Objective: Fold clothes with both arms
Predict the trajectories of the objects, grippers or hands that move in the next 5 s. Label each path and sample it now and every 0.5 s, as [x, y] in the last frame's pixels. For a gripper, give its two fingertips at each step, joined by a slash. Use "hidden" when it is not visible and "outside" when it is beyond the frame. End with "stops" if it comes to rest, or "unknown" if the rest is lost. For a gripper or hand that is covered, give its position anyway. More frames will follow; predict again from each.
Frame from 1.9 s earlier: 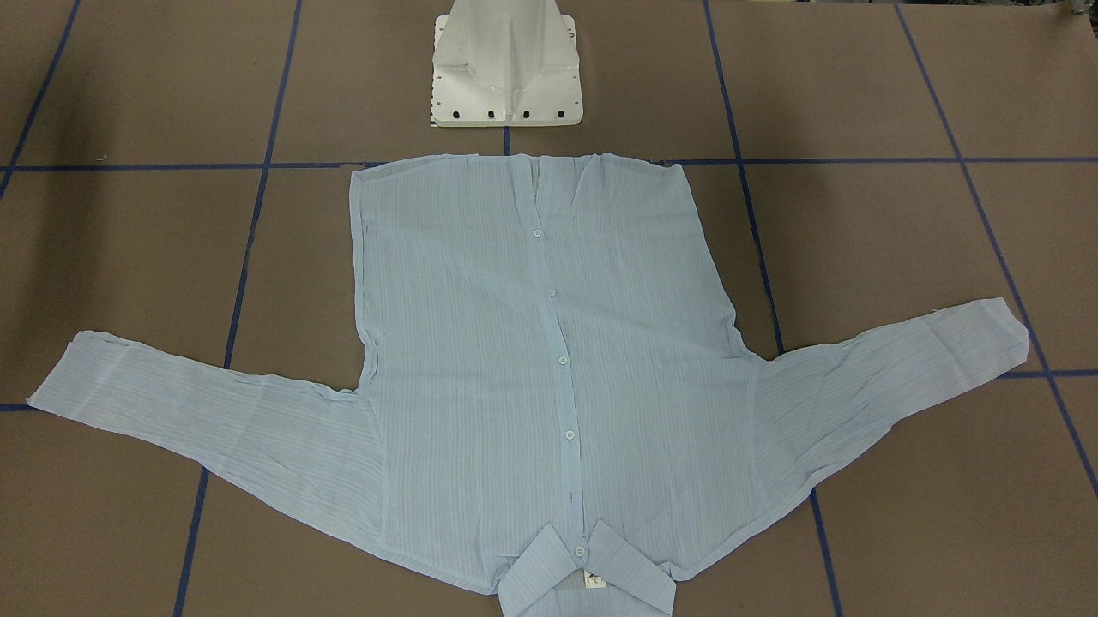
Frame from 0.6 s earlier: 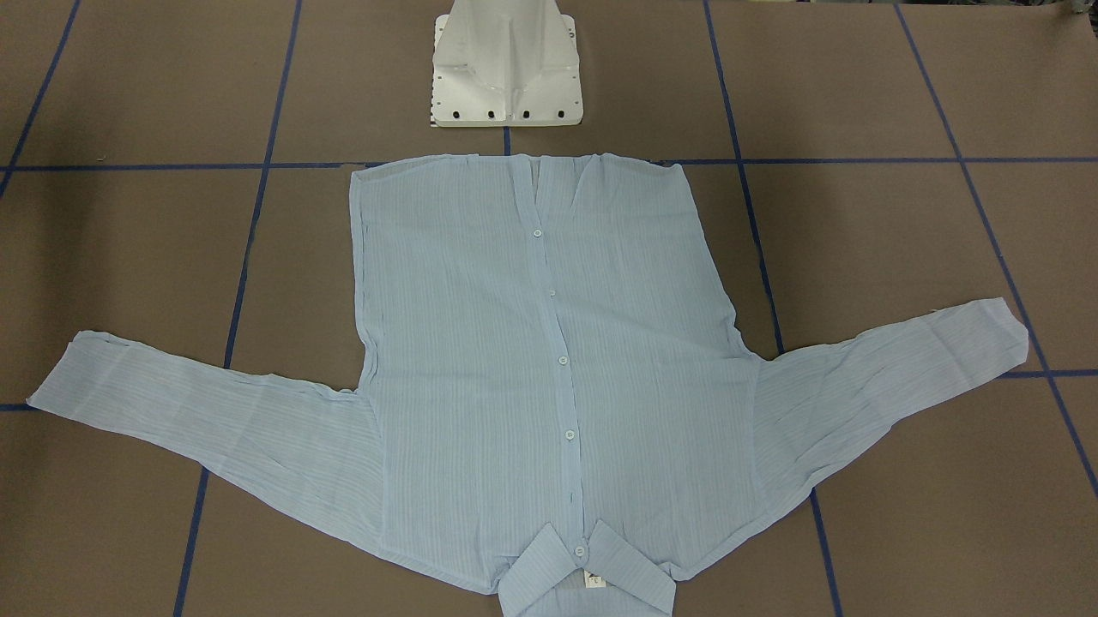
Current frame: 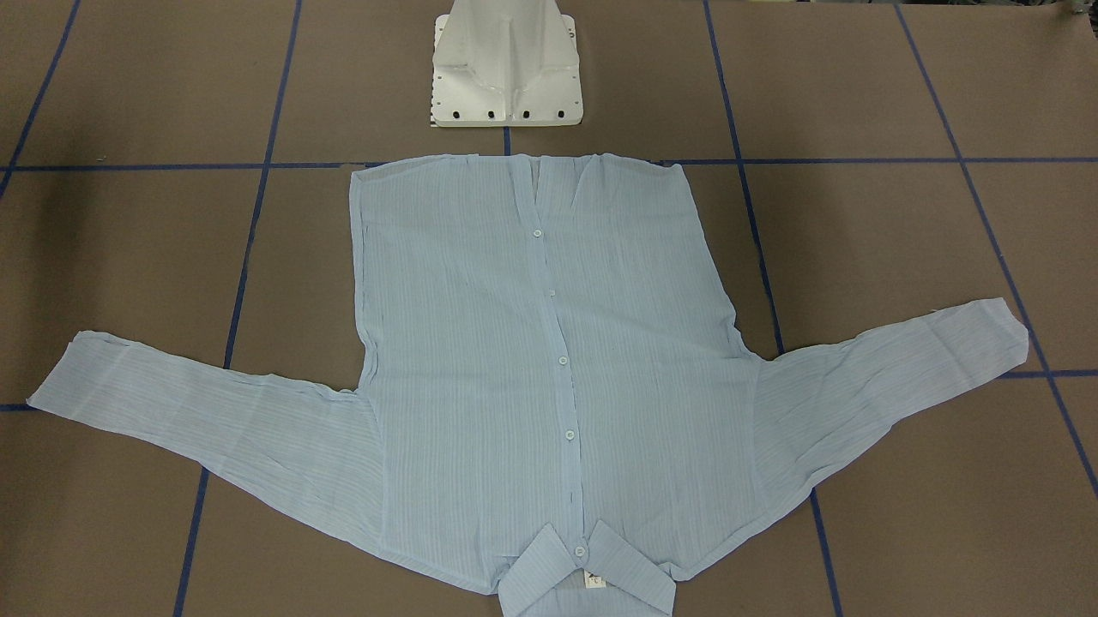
light blue button-up shirt: [542, 381] [542, 381] [542, 381] [542, 381] [542, 381] [542, 381] [542, 381] [554, 380] [567, 379] [581, 376] [595, 372]
robot's right gripper: outside [27, 341]/outside [76, 356]/[19, 353] [82, 365]/[33, 363] [85, 368]/[42, 366] [83, 369]/[53, 367] [71, 369]/[71, 369] [100, 372]/[100, 372] [234, 394]/[234, 394] [467, 369]/[467, 370] [601, 352]/[601, 352]

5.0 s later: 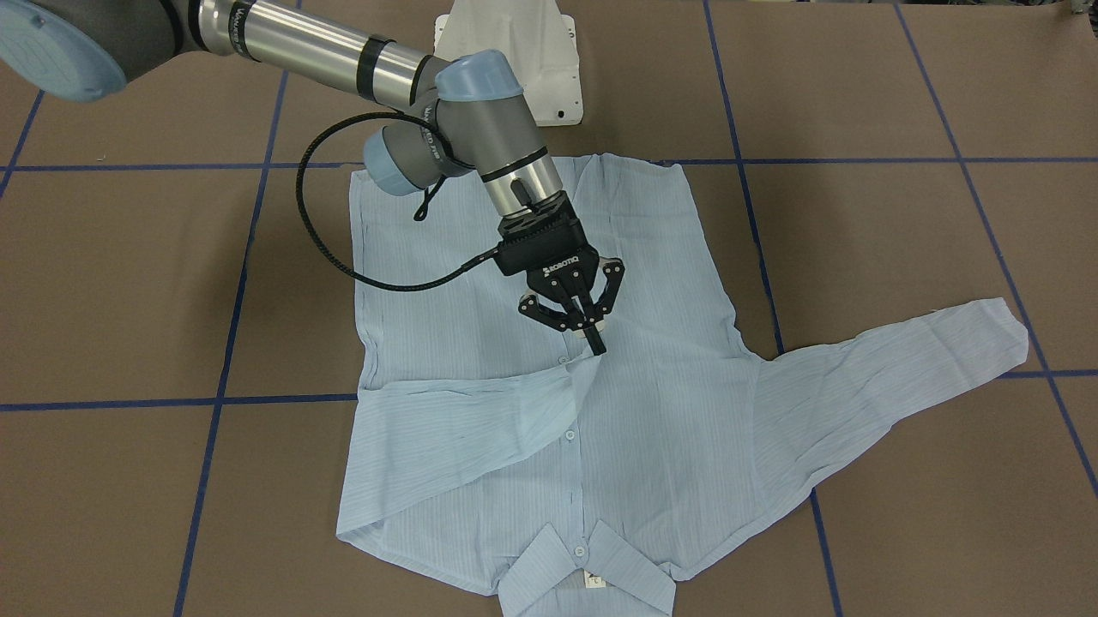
robot's left gripper: outside outside outside outside outside/[1076, 305] [1095, 335]/[1036, 320] [1056, 319]/[1010, 307] [1025, 314]/[980, 301] [1015, 312]/[972, 299] stops
robot's right gripper: [600, 353]/[600, 353] [646, 329]/[644, 330] [662, 318]/[607, 328] [540, 382]/[463, 382] [330, 415]/[245, 420] [157, 407]/[66, 420] [125, 387]/[34, 401] [118, 385]/[27, 398] stops

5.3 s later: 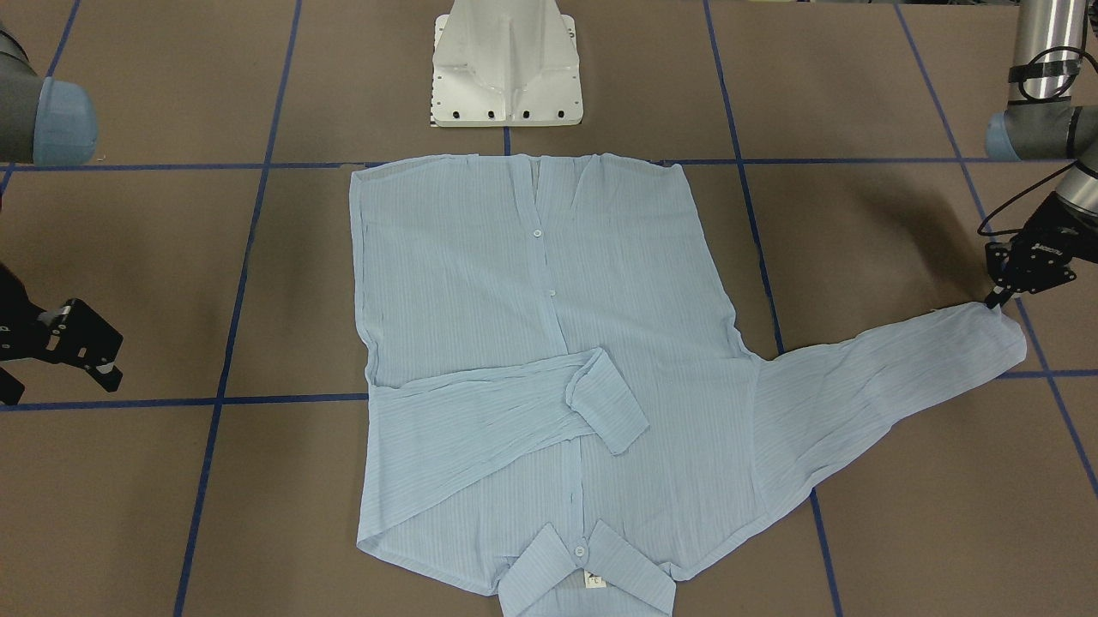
light blue button-up shirt: [599, 372] [594, 373] [589, 374] [569, 373] [556, 372] stops
robot's left gripper: [992, 308]/[988, 307] [981, 309]/[979, 308] [932, 328]/[931, 327] [840, 364]/[839, 363] [650, 358]/[649, 357] [512, 337]/[511, 336] [477, 315]/[449, 301] [524, 295]/[467, 261] [621, 261]/[566, 232] [686, 224]/[631, 209] [707, 200]/[656, 193]
robot's right gripper: [115, 385]/[25, 398] [116, 385]/[25, 397] [116, 385]/[26, 397] [117, 385]/[27, 397] [118, 385]/[28, 397] [118, 386]/[28, 398] [120, 385]/[30, 397] [157, 368]/[71, 380] [267, 284]/[194, 288] [306, 209]/[242, 210] [316, 197]/[254, 197]

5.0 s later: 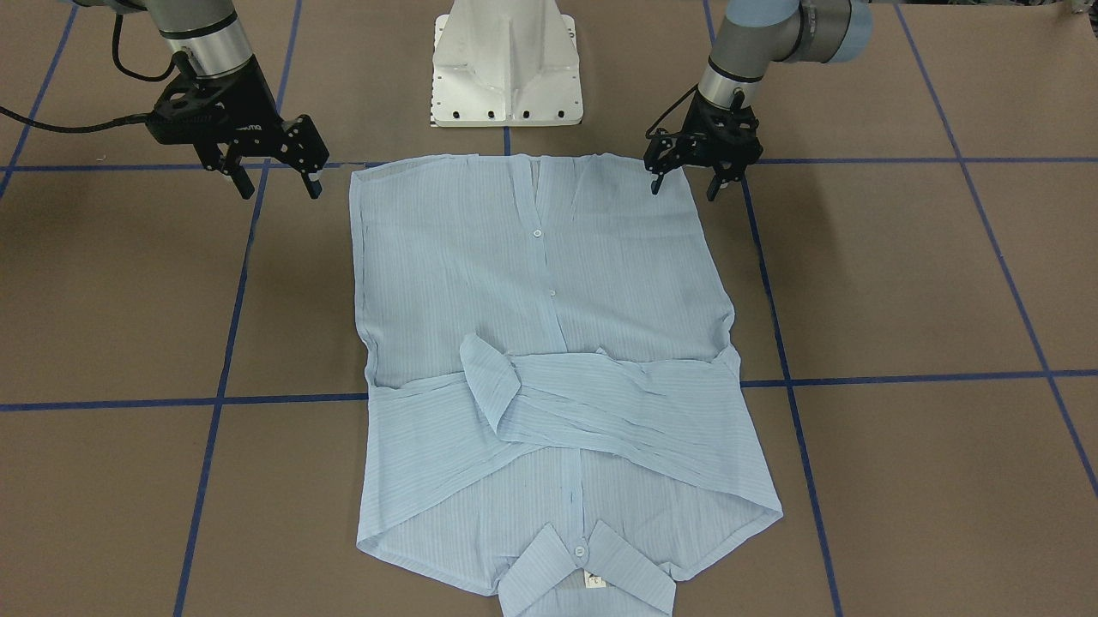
robot's left gripper: [707, 200]/[655, 193] [705, 188]/[658, 182] [683, 183]/[666, 181] [682, 181]/[669, 180] [682, 179]/[667, 177] [677, 178]/[669, 177] [666, 169]/[666, 169] [655, 162]/[655, 162] stops
robot's right gripper: [316, 197]/[254, 197] [319, 196]/[257, 197] [320, 196]/[258, 197] [322, 196]/[260, 197] [322, 196]/[260, 197] [325, 195]/[263, 195] [342, 190]/[282, 190] [374, 179]/[324, 177] [372, 188]/[337, 186] [362, 187]/[331, 185] [366, 179]/[341, 178]

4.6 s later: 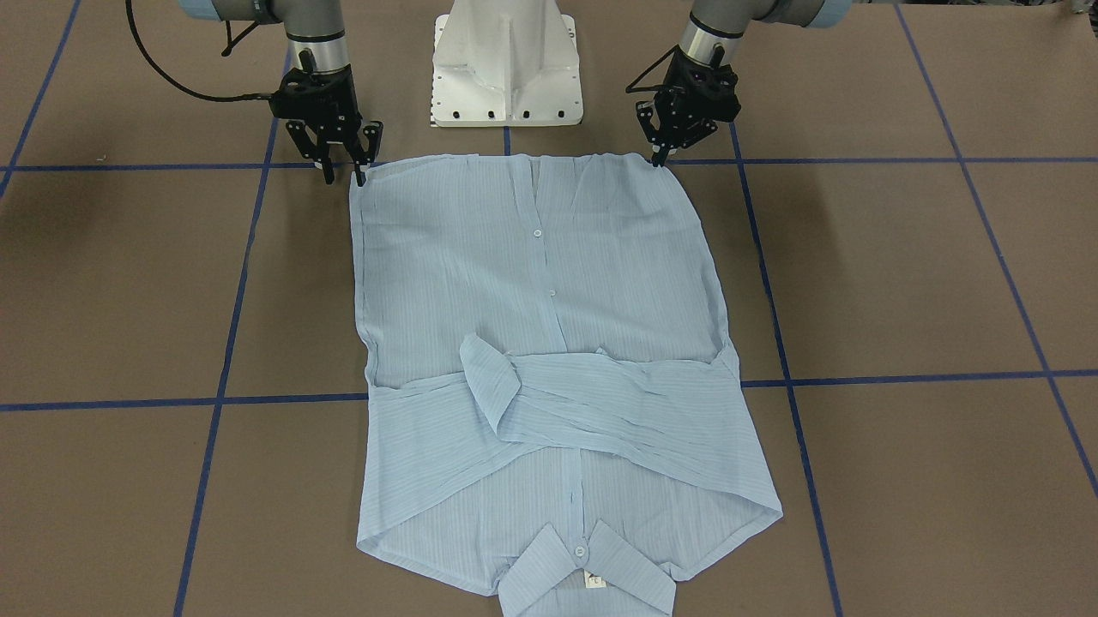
light blue button-up shirt: [549, 370] [549, 370] [549, 370] [549, 370] [547, 366] [531, 327] [517, 289] [513, 260] [520, 300] [526, 341] [529, 359]
robot's left gripper: [656, 166]/[656, 166] [656, 166]/[656, 166] [657, 166]/[657, 166] [657, 165]/[657, 165] [655, 163]/[655, 163] [648, 137]/[648, 137] [657, 36]/[656, 36] [655, 44]/[654, 43] [668, 133]/[668, 133] [684, 249]/[684, 249] [699, 341]/[698, 341]
robot's right gripper: [362, 186]/[332, 184] [366, 178]/[342, 177] [362, 179]/[352, 178] [361, 181]/[351, 181] [357, 179]/[357, 179] [347, 148]/[347, 148] [313, 47]/[312, 47] [309, 42]/[308, 42] [317, 135]/[316, 135] [332, 261]/[332, 261] [328, 342]/[327, 342]

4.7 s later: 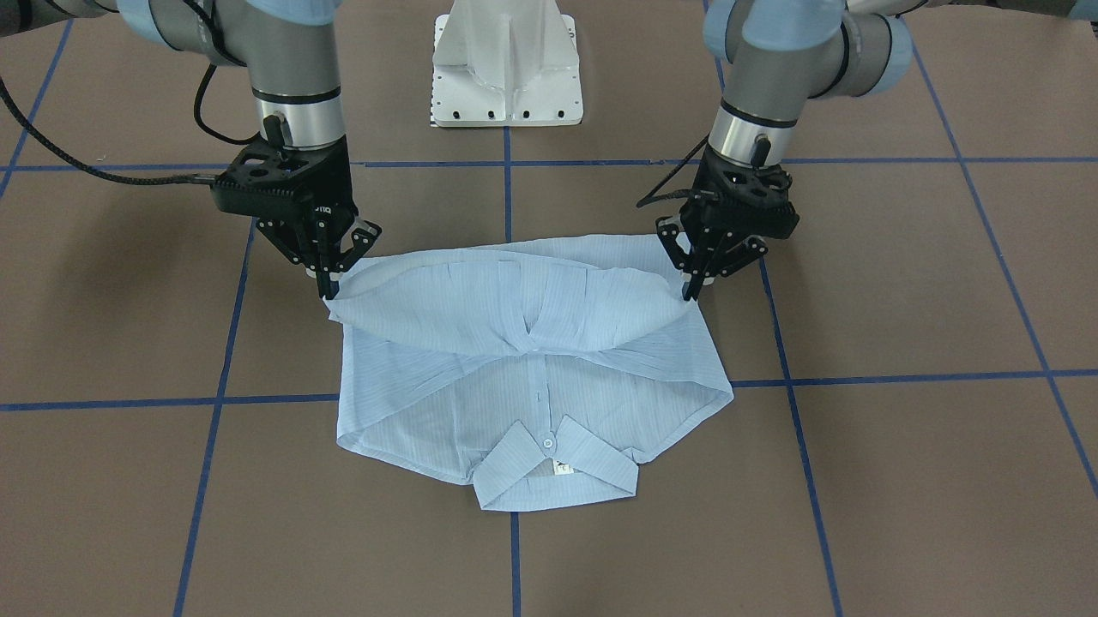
light blue button-up shirt: [528, 358] [529, 360] [530, 362] [530, 364] [528, 365] [527, 365] [527, 365] [527, 365] [541, 366] [558, 367] [618, 392]
robot's left gripper: [689, 297]/[688, 297] [708, 364]/[708, 364] [737, 388]/[737, 388] [752, 397]/[751, 397] [770, 396]/[726, 387] [770, 334]/[707, 316] [722, 264]/[668, 250] [703, 264]/[660, 254] [680, 266]/[663, 262] [718, 279]/[717, 278] [828, 379]/[826, 379]
robot's right gripper: [331, 295]/[331, 295] [326, 370]/[326, 370] [312, 393]/[312, 393] [300, 402]/[299, 402] [334, 404]/[292, 396] [353, 396]/[283, 386] [353, 396]/[283, 386] [354, 396]/[284, 386] [354, 395]/[284, 386] [358, 394]/[289, 385] [366, 393]/[297, 384]

